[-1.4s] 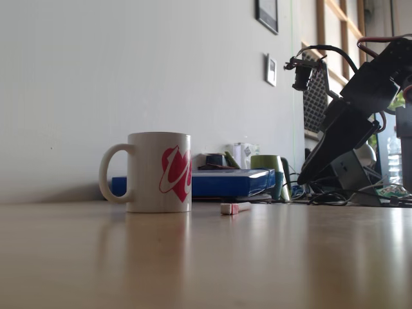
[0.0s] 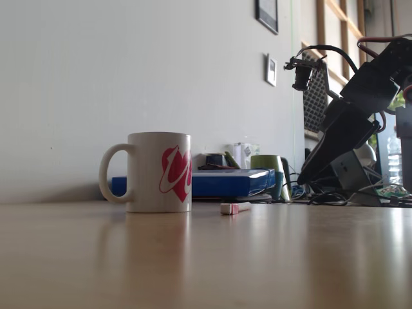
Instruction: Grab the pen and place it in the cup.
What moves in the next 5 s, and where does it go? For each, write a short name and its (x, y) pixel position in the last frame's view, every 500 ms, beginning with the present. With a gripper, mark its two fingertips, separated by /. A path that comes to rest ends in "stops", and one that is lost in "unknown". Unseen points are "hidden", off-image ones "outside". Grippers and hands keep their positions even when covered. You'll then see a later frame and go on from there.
red and white marker pen: (236, 208) (236, 208) (236, 208) (236, 208) (236, 208) (236, 208) (236, 208) (236, 208) (238, 208) (248, 208) (251, 207)
gripper: (282, 172)/(292, 163) (282, 172)/(293, 162) (286, 172)/(299, 158) (274, 178)/(286, 165) (257, 185)/(257, 169) (247, 203)/(234, 187) (239, 214)/(225, 205) (247, 217)/(234, 215) (244, 222)/(238, 220) (246, 223)/(243, 222) (247, 223)/(246, 223)

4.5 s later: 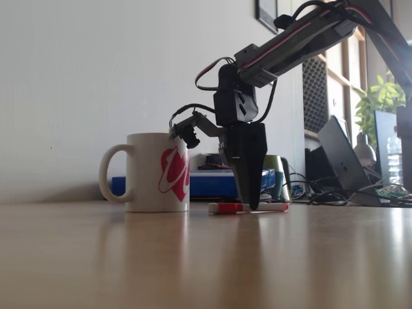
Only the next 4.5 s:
red and white marker pen: (248, 208) (251, 207) (253, 201) (228, 150) (203, 98) (180, 58) (165, 84) (162, 116) (155, 127) hidden
gripper: (246, 223)/(243, 222) (247, 223)/(246, 223) (246, 215)/(245, 215) (242, 148)/(241, 147) (211, 75)/(212, 74) (175, 60)/(178, 61) (161, 85)/(165, 86) (159, 117)/(162, 118) (154, 118)/(163, 121) (155, 118)/(179, 126)

